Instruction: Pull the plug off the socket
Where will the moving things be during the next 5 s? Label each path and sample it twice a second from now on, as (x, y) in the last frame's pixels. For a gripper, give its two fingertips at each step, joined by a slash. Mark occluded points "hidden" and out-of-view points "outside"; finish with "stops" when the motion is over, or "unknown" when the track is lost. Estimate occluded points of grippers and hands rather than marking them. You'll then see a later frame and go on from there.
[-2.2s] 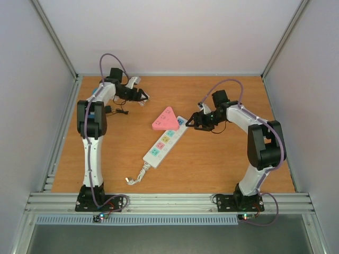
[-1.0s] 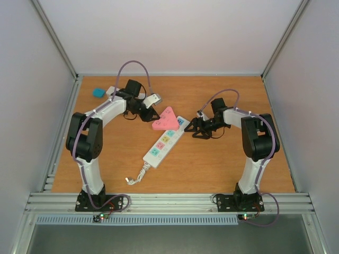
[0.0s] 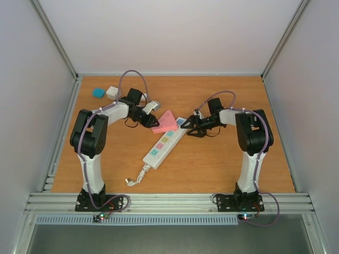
pink triangular plug adapter: (166, 123) (165, 123) (165, 124) (165, 124) (165, 124) (165, 124) (165, 123) (165, 123) (163, 119) (160, 111) (159, 106)
white power strip: (165, 143) (168, 142) (168, 143) (168, 144) (169, 144) (169, 144) (169, 144) (169, 143) (169, 143) (171, 142) (188, 131)
robot's left gripper: (156, 123)/(159, 125) (155, 123)/(159, 126) (148, 117)/(156, 130) (157, 122)/(163, 137) (157, 122)/(162, 135) (158, 123)/(162, 133) (159, 125)/(161, 130) (158, 124)/(160, 130) (156, 124)/(159, 129) (153, 118)/(156, 121) (152, 113)/(157, 116)
robot's right gripper: (181, 128)/(187, 134) (181, 124)/(184, 127) (180, 124)/(183, 127) (180, 125)/(183, 128) (181, 125)/(183, 128) (181, 125)/(183, 129) (181, 125)/(183, 128) (181, 124)/(183, 127) (181, 123)/(183, 126) (183, 124)/(185, 127) (205, 115)/(207, 119)

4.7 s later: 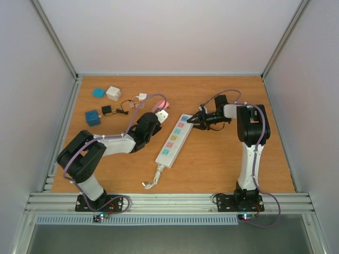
pink triangular plug adapter: (160, 107) (158, 104) (156, 103) (151, 105) (143, 109) (133, 114) (125, 119) (121, 123) (120, 127) (120, 129) (119, 130)
white power strip: (175, 141) (200, 122) (219, 108) (225, 105) stops
robot's left gripper: (152, 113)/(156, 117) (150, 113)/(155, 116) (146, 109)/(150, 113) (141, 113)/(145, 117) (134, 114)/(139, 118) (124, 118)/(129, 121) (114, 123)/(118, 127) (111, 126)/(114, 130) (113, 128)/(116, 133) (114, 133)/(119, 145) (116, 138)/(122, 154)
robot's right gripper: (188, 122)/(190, 125) (221, 110)/(222, 114) (241, 99)/(241, 103) (245, 98)/(244, 103) (248, 96)/(248, 109) (250, 102)/(254, 116) (247, 109)/(255, 122) (233, 105)/(243, 115) (230, 105)/(240, 114) (229, 105)/(240, 114) (227, 104)/(237, 113)

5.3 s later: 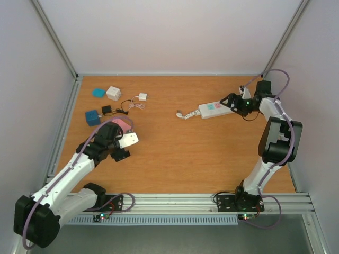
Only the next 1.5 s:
robot's left gripper: (119, 132)/(128, 151) (125, 98)/(140, 112) (105, 64)/(122, 67) (77, 85)/(94, 81)
robot's right gripper: (220, 103)/(231, 109) (209, 92)/(220, 94) (206, 73)/(217, 74) (229, 75)/(238, 81)

